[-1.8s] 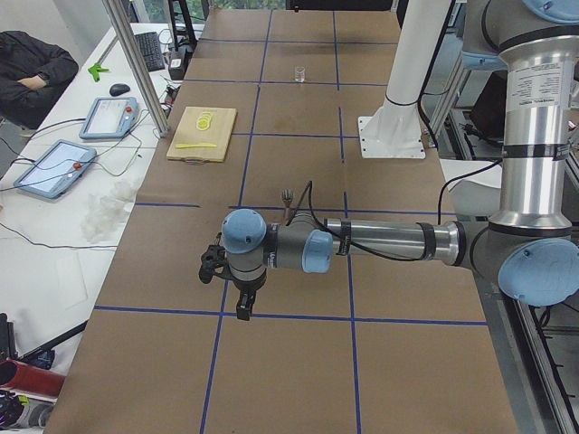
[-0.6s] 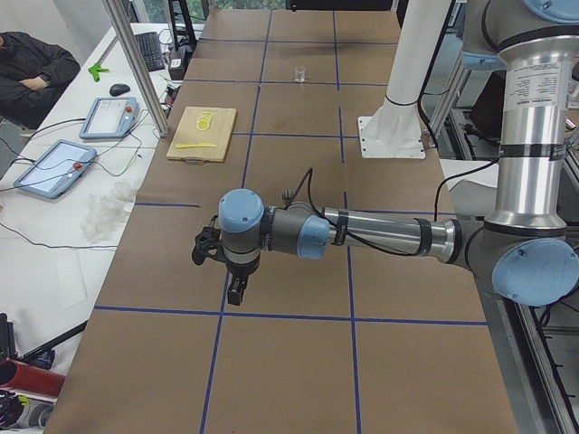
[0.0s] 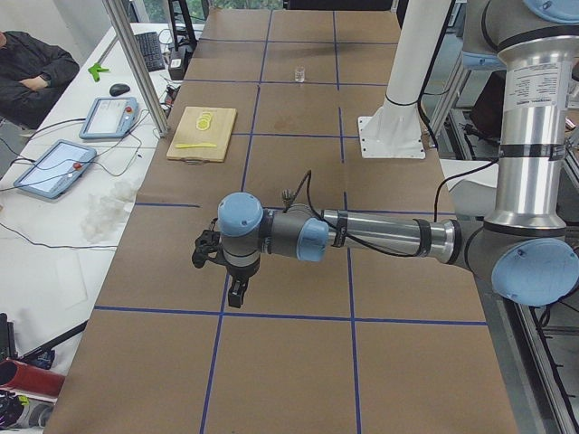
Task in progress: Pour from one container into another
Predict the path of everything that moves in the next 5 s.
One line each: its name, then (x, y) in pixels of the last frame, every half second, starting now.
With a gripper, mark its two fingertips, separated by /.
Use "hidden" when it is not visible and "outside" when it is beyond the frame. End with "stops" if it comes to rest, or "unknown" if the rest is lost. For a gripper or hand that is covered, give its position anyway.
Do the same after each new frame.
robot's left gripper: (239, 302)/(249, 271) (222, 293)/(237, 264) (200, 272)/(221, 246) (192, 249)/(216, 227) (201, 216)/(221, 194) (231, 188)/(246, 166) (242, 184)/(256, 162) (248, 180)/(261, 159) (259, 188)/(269, 168) (271, 199)/(279, 179) (279, 202)/(287, 183)

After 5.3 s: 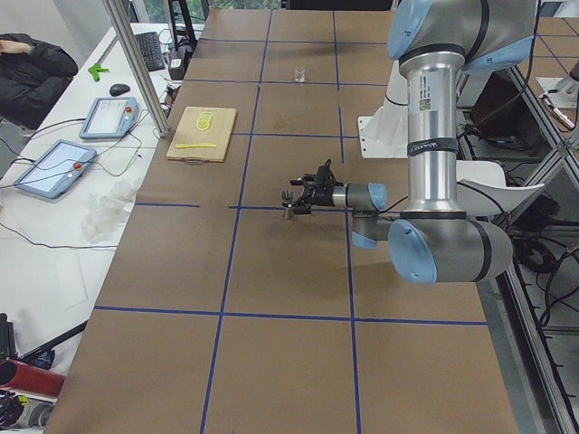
robot's left gripper: (282, 204)/(290, 184) (282, 207)/(290, 188) (282, 209)/(290, 191) (282, 211)/(290, 193) (282, 212)/(289, 195) (282, 210)/(288, 196) (282, 211)/(289, 197) (282, 211)/(288, 198) (281, 210)/(286, 199) (282, 207)/(284, 202) (282, 201)/(284, 197)

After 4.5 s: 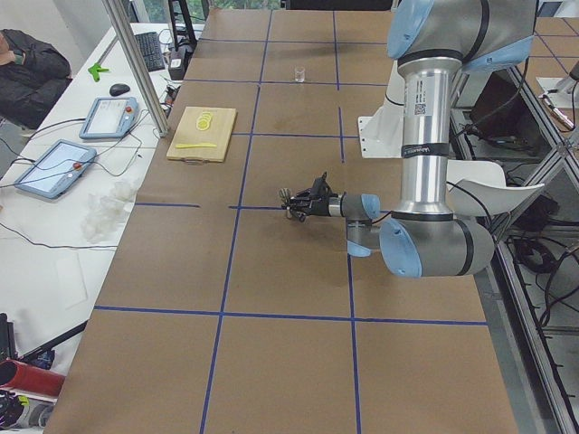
steel jigger: (287, 203) (286, 194) (286, 185) hidden hidden hidden hidden hidden hidden hidden hidden
robot's left gripper: (282, 207)/(284, 203) (282, 201)/(285, 197) (279, 190)/(283, 187) (268, 177)/(273, 175) (264, 147)/(269, 147) (263, 119)/(268, 119) (266, 106)/(271, 107) stops
robot's right gripper: (282, 9)/(280, 2) (282, 9)/(280, 2) (282, 9)/(280, 2) (283, 10)/(280, 2) (282, 10)/(280, 2) (282, 10)/(280, 2) (282, 9)/(280, 2) (279, 8)/(279, 1) (281, 20)/(282, 13) (291, 37)/(290, 31) (294, 48)/(294, 42)

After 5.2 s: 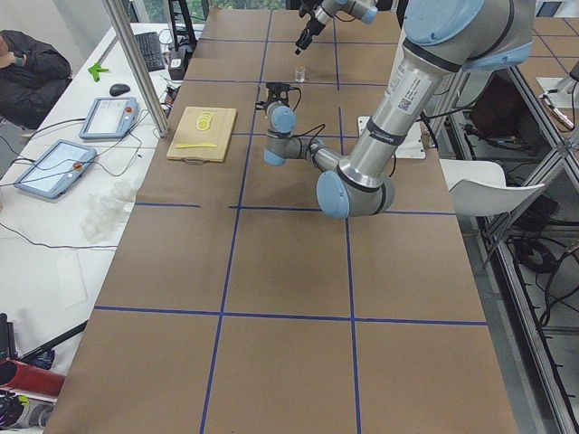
small clear glass: (299, 74) (299, 74) (299, 74) (299, 74) (299, 74) (299, 74) (299, 74) (299, 74) (299, 73) (297, 69) (286, 65)
robot's right gripper: (294, 54)/(295, 47) (296, 64)/(296, 54) (295, 71)/(295, 61) (295, 75)/(295, 64) (294, 79)/(295, 68) (294, 80)/(295, 70) (293, 79)/(294, 72) (293, 79)/(294, 73) (293, 78)/(293, 72) (291, 73)/(291, 67) (282, 67)/(281, 61)

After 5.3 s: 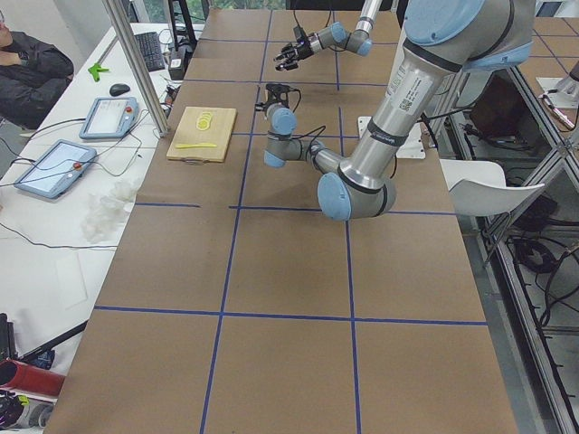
small clear glass: (279, 63) (271, 63) (265, 64) (266, 66) (267, 69) stops
robot's right gripper: (274, 68)/(273, 61) (261, 70)/(260, 63) (259, 66)/(257, 59) (258, 68)/(257, 59) (261, 73)/(259, 63) stops

